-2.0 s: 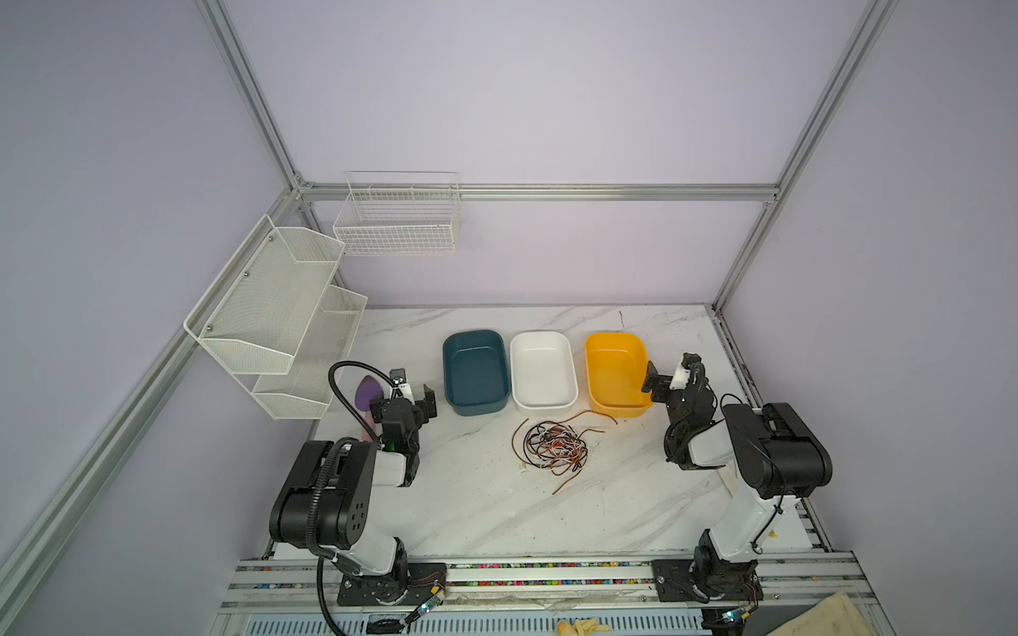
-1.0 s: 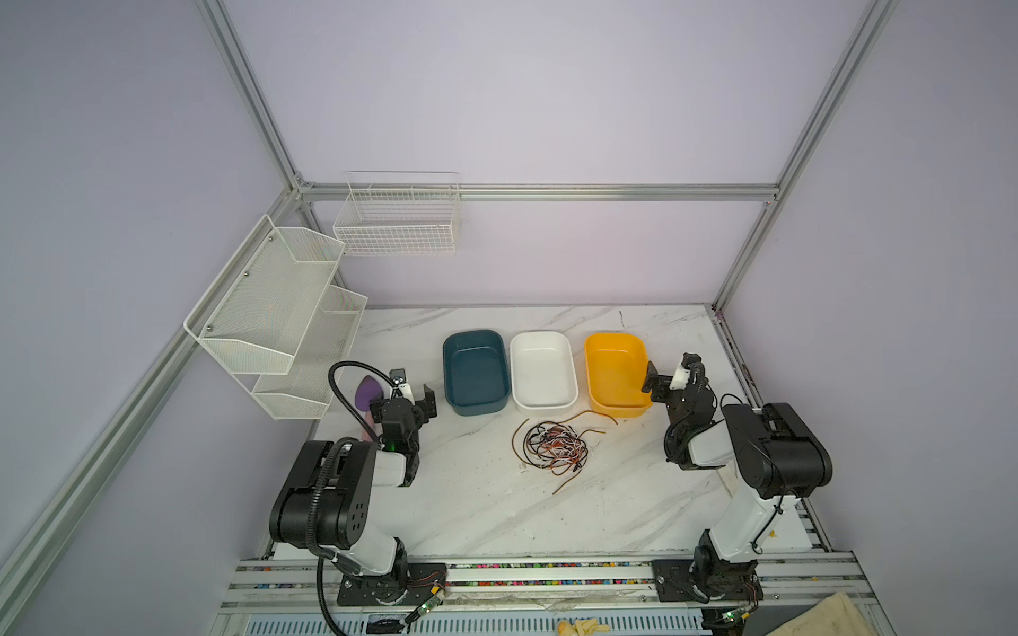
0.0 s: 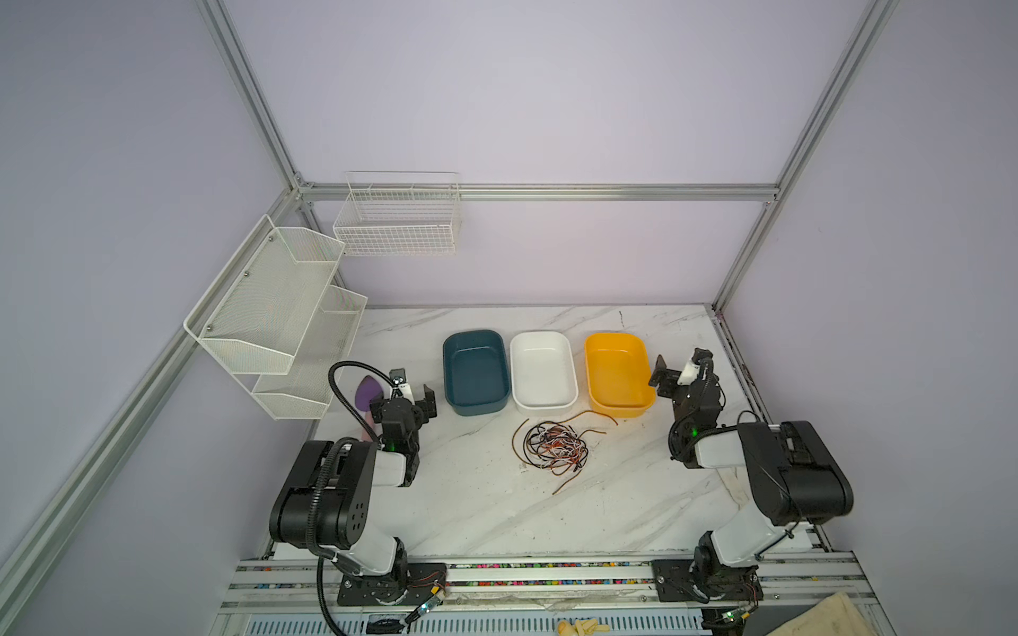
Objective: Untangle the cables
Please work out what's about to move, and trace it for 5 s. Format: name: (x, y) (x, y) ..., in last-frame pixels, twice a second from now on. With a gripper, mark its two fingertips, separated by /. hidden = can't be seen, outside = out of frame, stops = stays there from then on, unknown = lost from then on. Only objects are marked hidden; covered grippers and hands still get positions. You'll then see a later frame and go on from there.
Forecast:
robot's left gripper: (384, 392)/(424, 387) (380, 385)/(421, 380) (377, 374)/(418, 362) (409, 381)/(441, 370) (428, 417)/(462, 403) (463, 412)/(501, 408) (500, 412)/(536, 421) (502, 401)/(538, 413) (502, 403)/(539, 415) (507, 412)/(543, 425) (517, 429)/(553, 435)
robot's right gripper: (661, 355)/(700, 362) (675, 320)/(701, 333) (626, 324)/(650, 335) (590, 356)/(621, 358) (567, 392)/(594, 389) (567, 417)/(590, 416) (564, 443)/(583, 442) (566, 453)/(584, 452) (569, 455)/(579, 455) (570, 450)/(572, 450) (562, 441)/(564, 440)

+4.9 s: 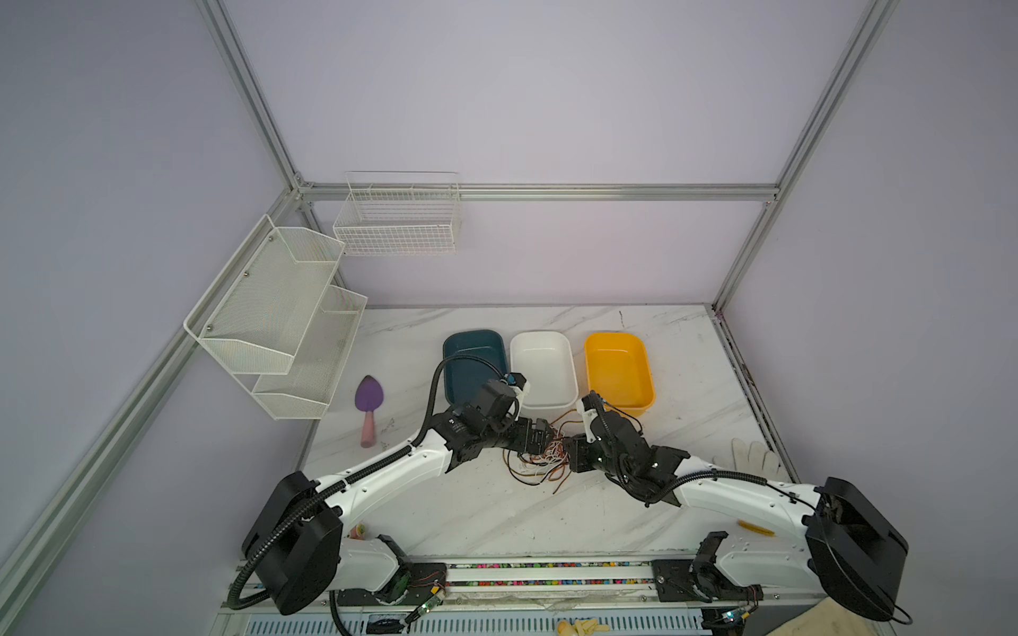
robot's left gripper: (516, 427)/(553, 434) (520, 436)/(548, 439) (525, 437)/(544, 439) (529, 438)/(540, 439) (533, 441)/(534, 441) (526, 440)/(527, 440) (520, 431)/(521, 432) (526, 434)/(538, 436) (546, 432)/(568, 437) (555, 435)/(559, 436) (535, 441)/(537, 442)
robot's right gripper: (564, 443)/(565, 443) (558, 435)/(559, 435) (558, 434)/(560, 433) (559, 431)/(561, 430) (564, 423)/(565, 422) (572, 412)/(574, 412) (572, 423)/(574, 423) (569, 426)/(570, 426) (562, 415)/(563, 415) (564, 410)/(565, 410) (584, 400)/(586, 400)

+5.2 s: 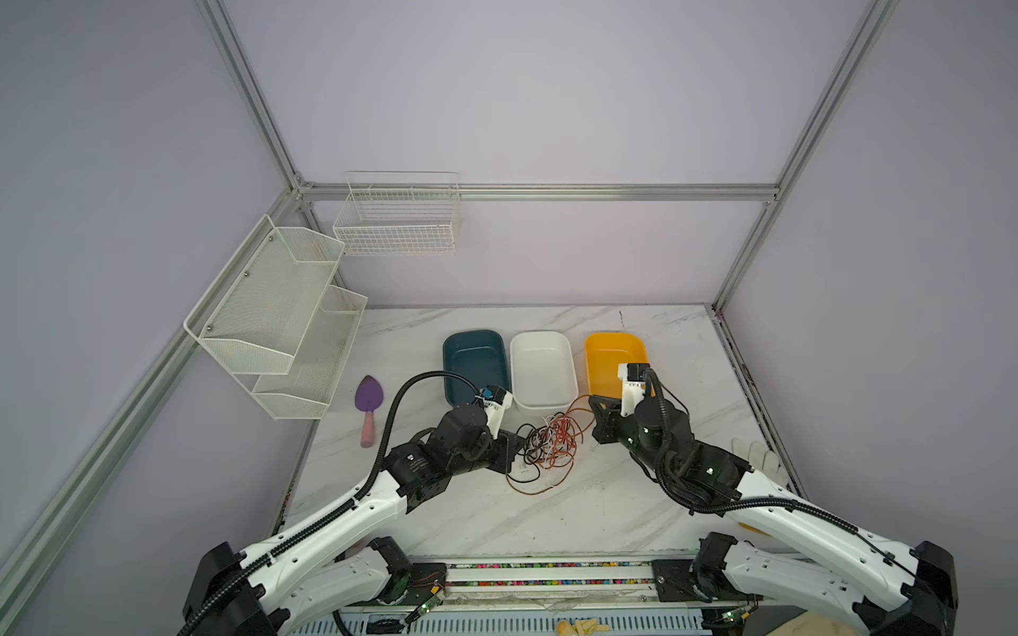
black cable: (531, 453) (520, 432) (509, 401) (514, 376) (530, 361) (547, 346) (554, 347) (552, 356) (547, 369) (546, 381) (552, 382)
robot's left gripper: (522, 441)/(523, 441) (515, 418)/(516, 418) (508, 390)/(509, 391) (511, 368)/(512, 368) (536, 348)/(537, 349) (555, 333)/(556, 333) (560, 335)/(561, 335) (559, 341)/(560, 341) (552, 359)/(553, 359) (543, 375)/(544, 375) (535, 384)/(541, 383)
robot's right gripper: (591, 398)/(592, 398) (590, 412)/(592, 412) (578, 435)/(580, 435) (572, 436)/(574, 436) (573, 428)/(585, 426) (586, 411)/(612, 407) (601, 408)/(640, 408) (612, 407)/(651, 409) stops

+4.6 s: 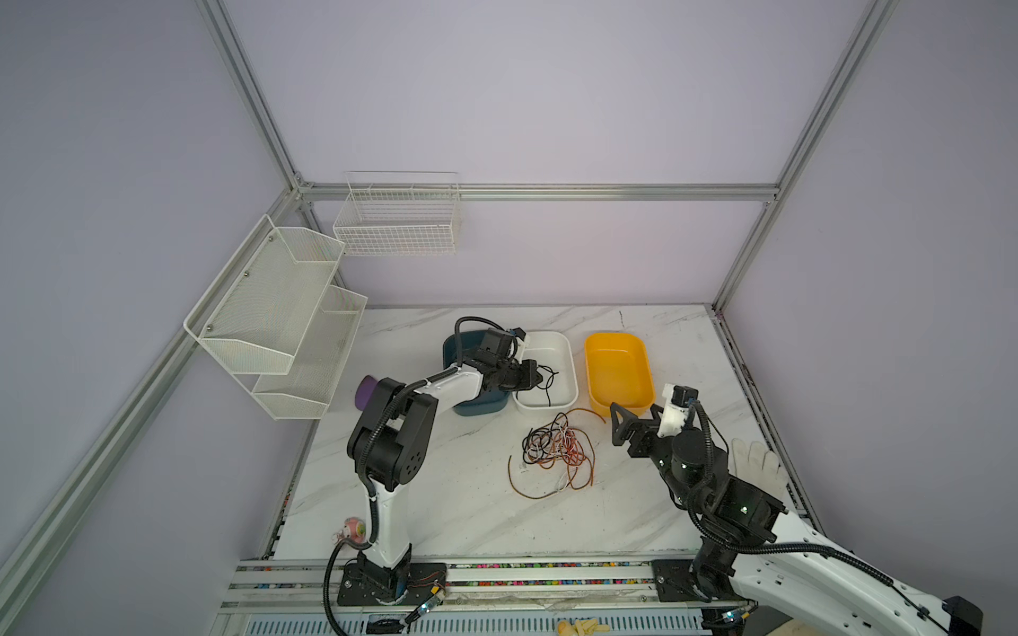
robot's left gripper: (541, 378)/(542, 378) (534, 384)/(542, 384) (531, 373)/(544, 372) (532, 396)/(550, 396) (537, 423)/(555, 423) (539, 431)/(554, 431) (539, 436)/(553, 436) (540, 437)/(552, 437) (546, 429)/(558, 429) stops

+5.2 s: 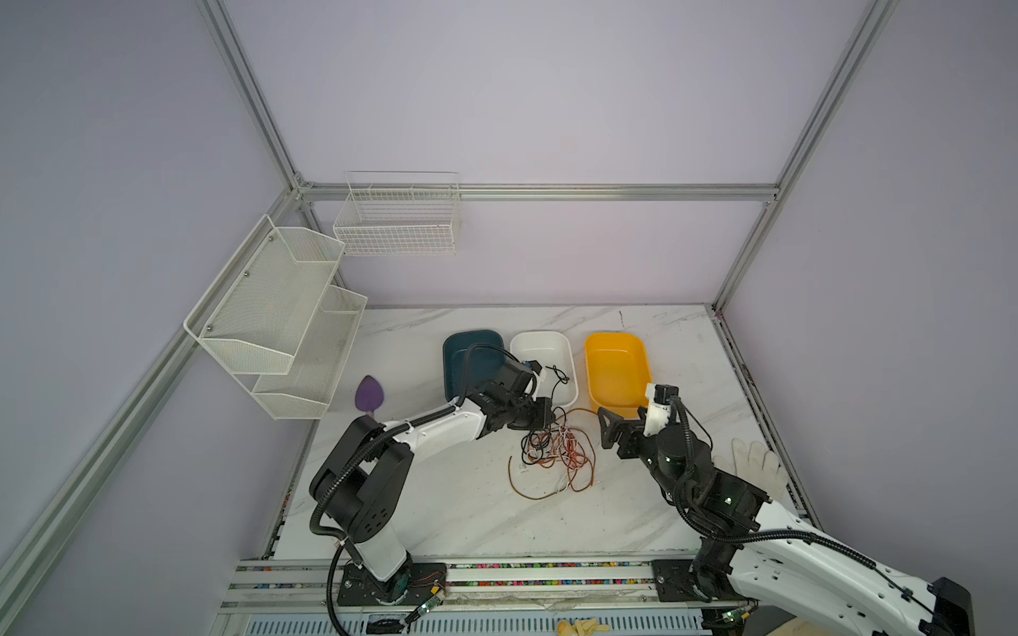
black cable: (541, 436) (539, 434) (543, 425) (547, 415) (538, 412) (538, 412) (537, 412) (540, 410) (537, 404) (529, 399) (527, 399)
robot's left gripper: (554, 418)/(555, 418) (550, 417)/(551, 417) (556, 392)/(557, 392) (549, 368)/(550, 368) (540, 370)/(541, 370) (542, 370)/(543, 371) (542, 369)/(542, 370) (532, 365)/(533, 365) (509, 358)/(510, 358) stops
robot's right gripper: (600, 409)/(638, 409) (591, 414)/(628, 410) (571, 428)/(606, 419) (568, 434)/(599, 425) (568, 434)/(595, 426) (550, 438)/(575, 425) (539, 426)/(557, 416) (551, 420)/(552, 420) (585, 437)/(585, 437) (582, 439)/(586, 439) (563, 412)/(581, 408)

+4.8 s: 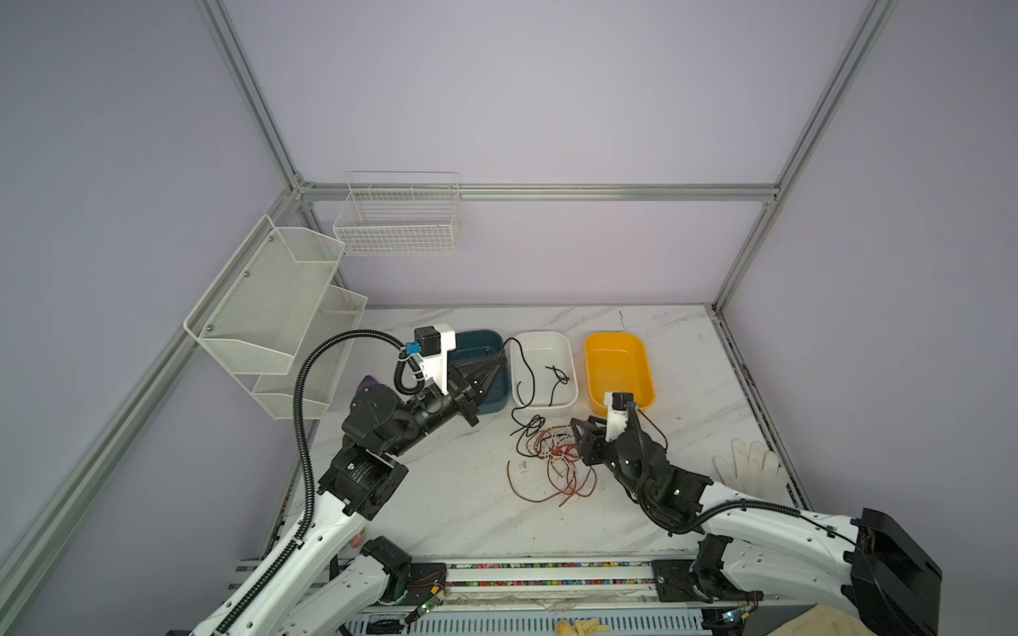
black cable: (527, 399) (527, 399) (527, 398) (528, 396) (536, 370) (538, 340) (536, 315) (530, 320) (523, 337) (529, 356) (531, 367)
robot's left gripper: (503, 357)/(504, 358) (508, 359)/(509, 360) (511, 359)/(512, 360) (510, 359)/(511, 359) (509, 356)/(510, 357) (509, 358)/(519, 365) (490, 356)/(518, 373) (411, 360)/(461, 375) (383, 378)/(435, 378) (385, 379)/(437, 379) (393, 378)/(445, 380)
robot's right gripper: (572, 421)/(589, 419) (542, 408)/(559, 401) (527, 401)/(543, 390) (524, 390)/(526, 389) (539, 364)/(540, 364) (555, 334)/(556, 333) (550, 320)/(551, 319) (542, 326)/(543, 326) (535, 345)/(537, 345) (541, 361)/(542, 361) (539, 377)/(541, 377)

